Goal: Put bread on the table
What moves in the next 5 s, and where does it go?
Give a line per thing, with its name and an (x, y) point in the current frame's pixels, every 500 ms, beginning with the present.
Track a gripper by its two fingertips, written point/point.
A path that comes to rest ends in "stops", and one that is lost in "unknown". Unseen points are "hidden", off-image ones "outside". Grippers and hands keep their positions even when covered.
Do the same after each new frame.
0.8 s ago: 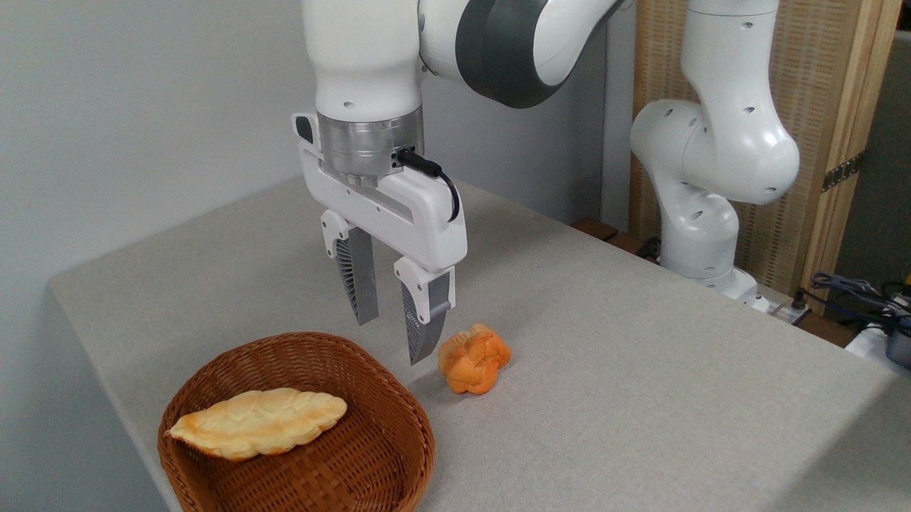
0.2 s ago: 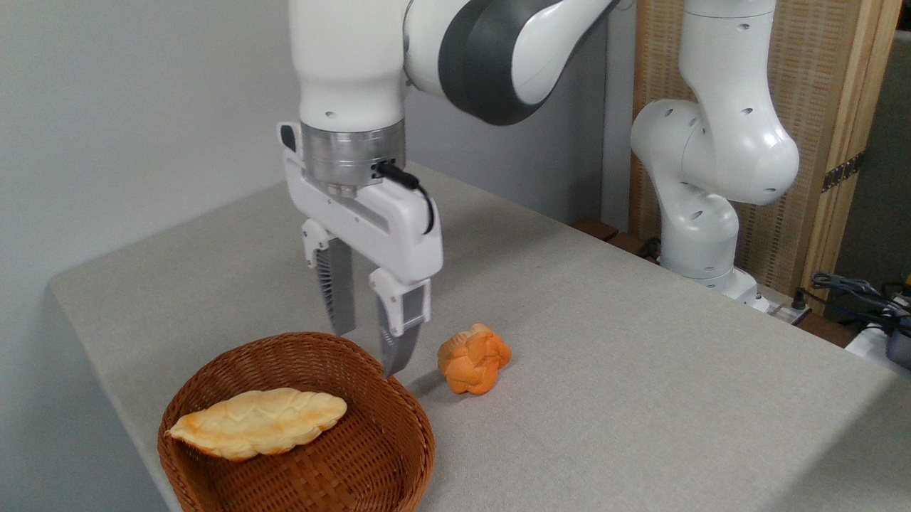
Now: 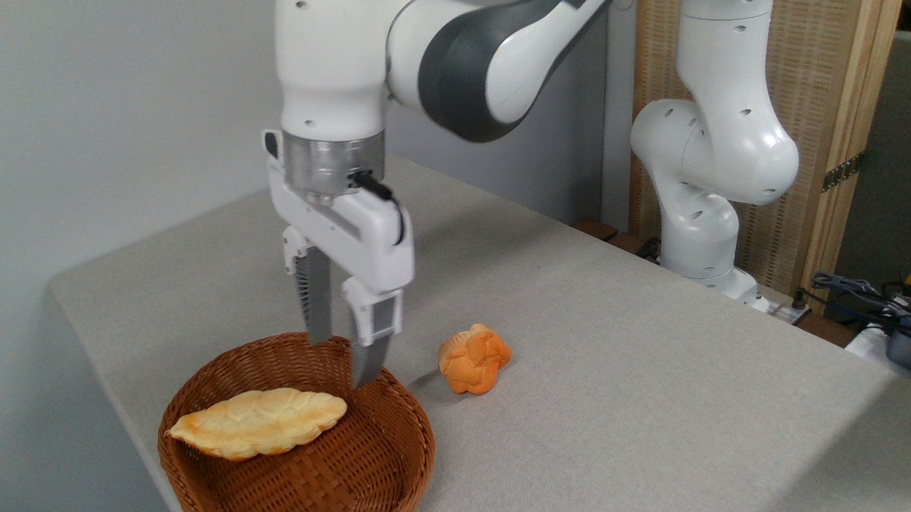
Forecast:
long pale braided bread loaf: (258, 422) (258, 422) (258, 422) (258, 423) (257, 424) (256, 425) (285, 384) (336, 315) (382, 284) (391, 286) (408, 329)
robot gripper with grey fingers: (320, 341)/(364, 384) (282, 374)/(305, 422) (269, 380)/(293, 431) (267, 390)/(292, 441) (266, 399)/(289, 447) (266, 402)/(283, 437) (295, 362)/(311, 390) (342, 291)/(363, 319) (384, 264)/(405, 288) (393, 268)/(413, 291) (384, 270)/(411, 304)

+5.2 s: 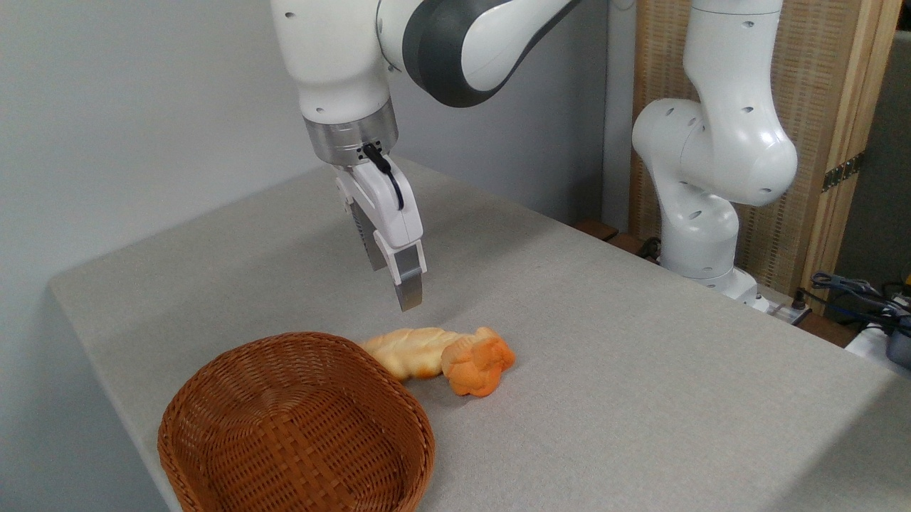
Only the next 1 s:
robot gripper with grey fingers: (380, 267)/(411, 309) (353, 280)/(387, 324) (357, 317)/(401, 356)

